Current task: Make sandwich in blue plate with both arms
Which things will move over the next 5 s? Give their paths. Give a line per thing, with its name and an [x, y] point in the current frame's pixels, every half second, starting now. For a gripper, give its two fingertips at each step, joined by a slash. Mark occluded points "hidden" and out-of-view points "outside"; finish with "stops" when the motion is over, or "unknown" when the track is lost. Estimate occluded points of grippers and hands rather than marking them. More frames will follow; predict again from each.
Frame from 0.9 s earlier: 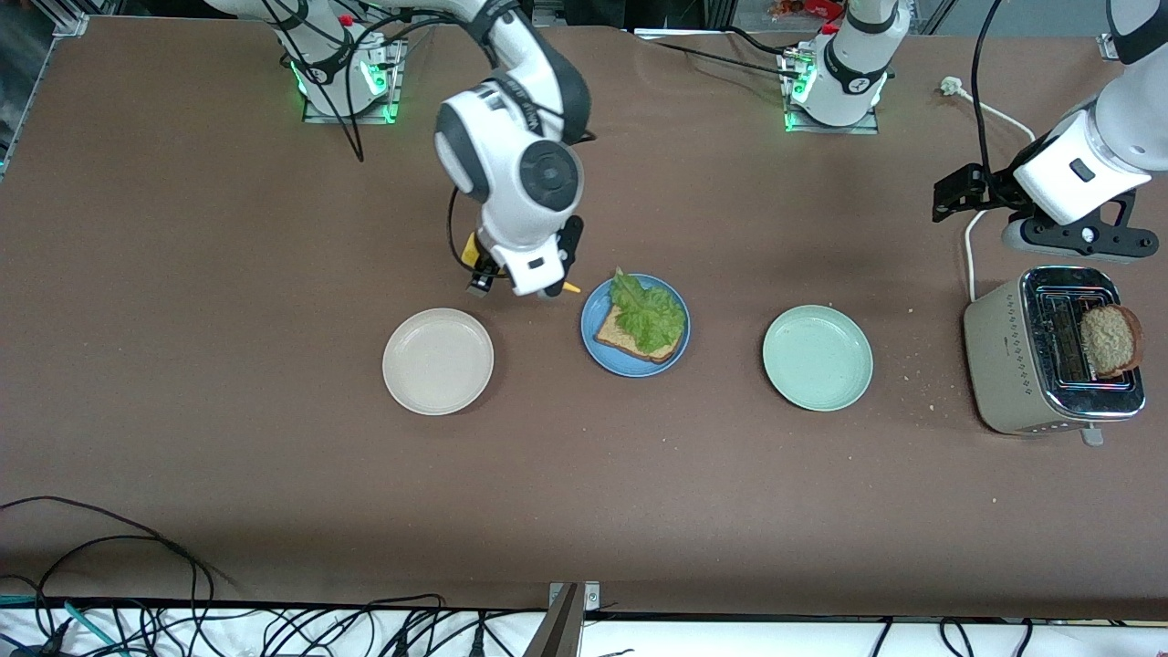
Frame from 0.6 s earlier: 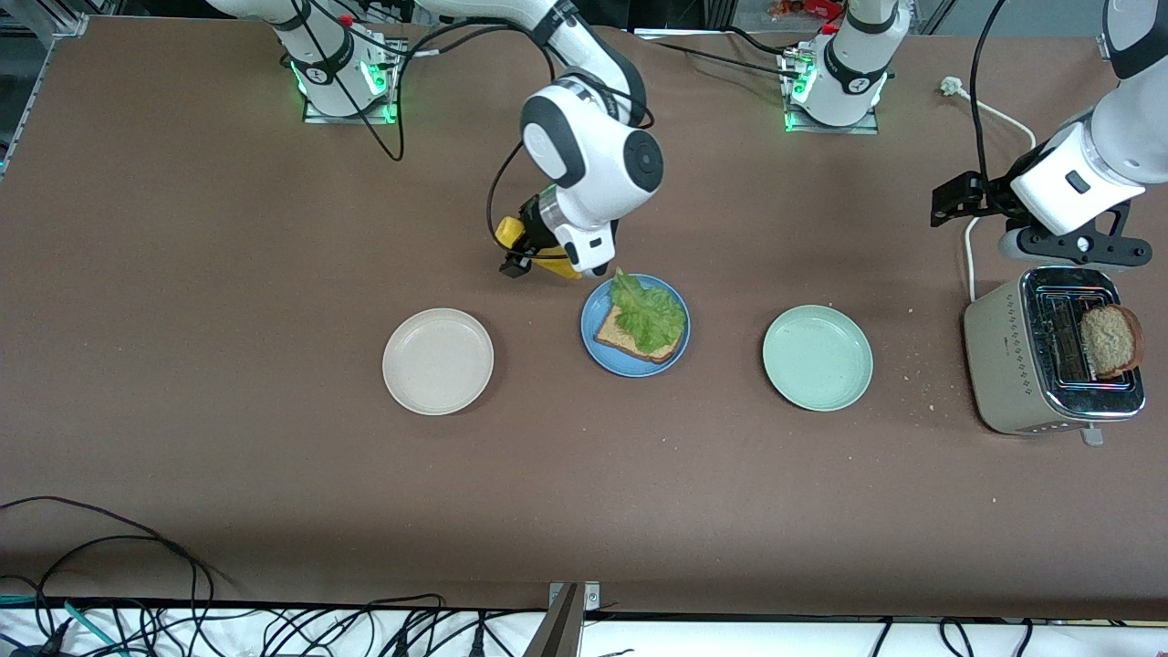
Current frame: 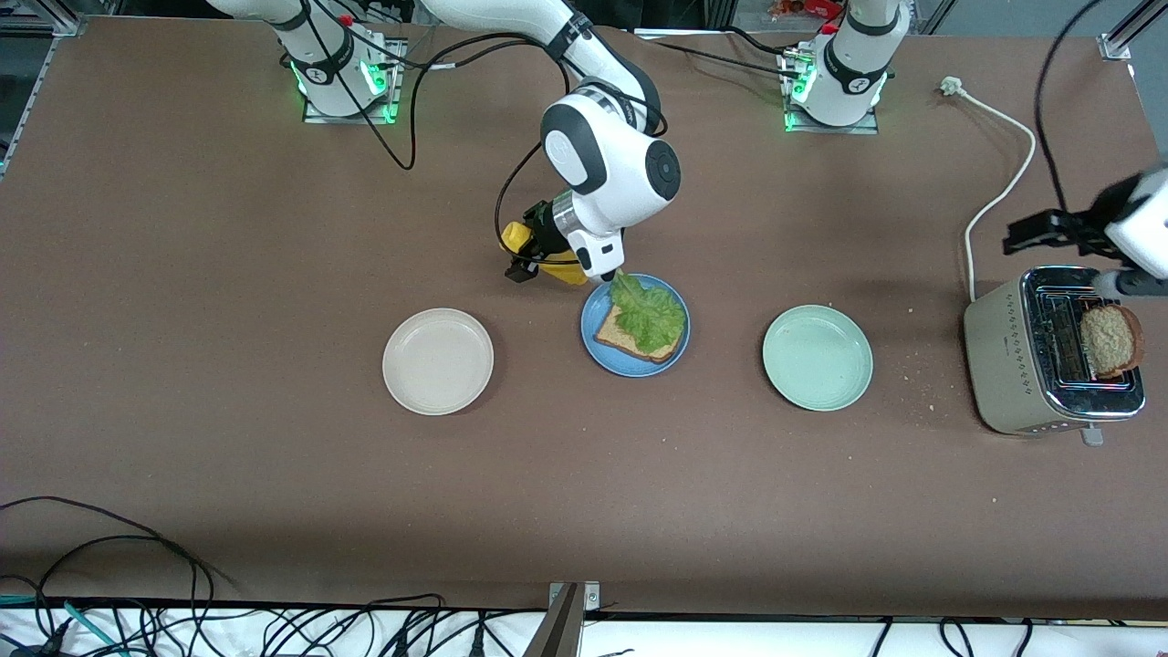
yellow mustard bottle: [546, 254] [546, 254] [541, 260] [505, 304] [466, 335] [388, 351] [347, 357] [338, 358] [332, 359] [338, 358] [341, 361]
toasted bread slice: [1110, 339] [1110, 339] [1110, 339] [1110, 339] [1116, 341] [1110, 323] [992, 307] [806, 297] [653, 290] [635, 297] [631, 300]
robot's left gripper: [1003, 245]/[1072, 246] [1077, 301]/[1135, 305] [1096, 318]/[1150, 324] [1102, 322]/[1142, 326] [1123, 328]/[1130, 329] outside [1030, 266]/[1035, 269] [807, 241]/[810, 245] [669, 285]/[671, 287] [657, 293]/[661, 299] [674, 302]/[691, 330]
robot's right gripper: [507, 255]/[508, 253] [508, 257]/[509, 255] [510, 258]/[510, 256] [472, 298]/[473, 296] [427, 330]/[428, 328] [364, 354]/[364, 352] [344, 371]/[343, 368] [371, 368]/[371, 366] [372, 367]/[371, 365] [380, 363]/[380, 361] [381, 374]/[381, 365]

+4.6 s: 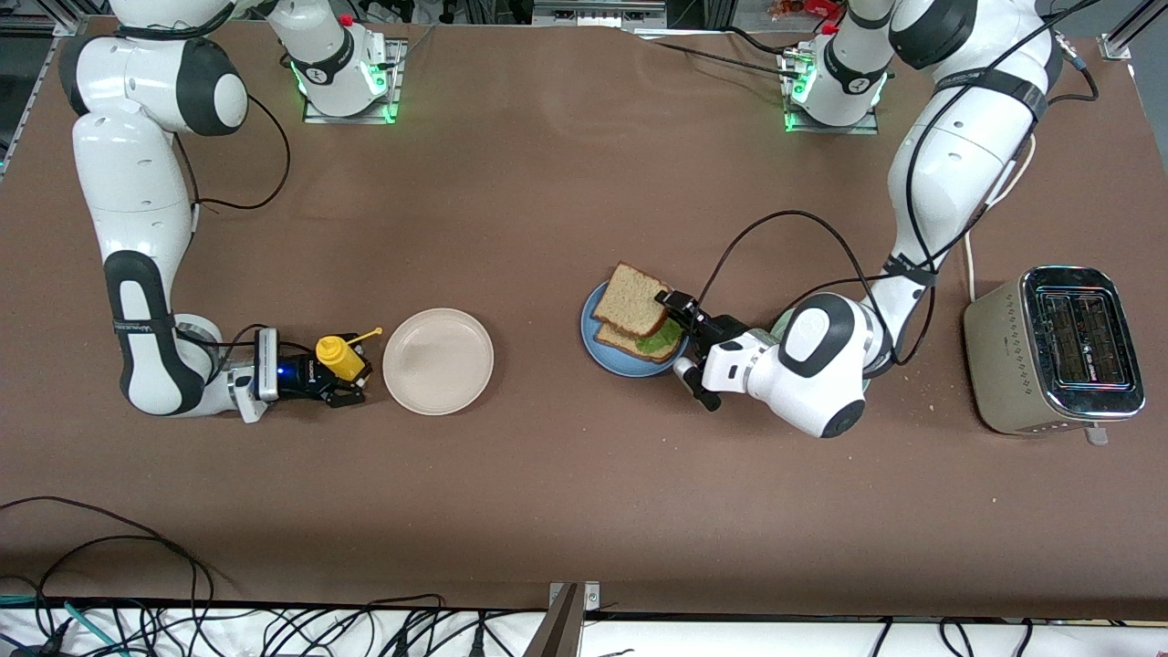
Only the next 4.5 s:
robot's left gripper: [659, 295]/[668, 307] [683, 305]/[703, 336] [761, 290]/[790, 329] [824, 254]/[877, 296] [904, 250]/[974, 283] [925, 228]/[999, 249] [924, 218]/[997, 239] stops
robot's right gripper: [381, 364]/[381, 362] [380, 382]/[381, 363] [368, 399]/[370, 352] [326, 389]/[327, 342] [261, 376]/[256, 326] [195, 366]/[196, 308] [131, 330]/[152, 269] [99, 267]/[151, 226] [131, 228]/[202, 213] [125, 209]/[197, 197]

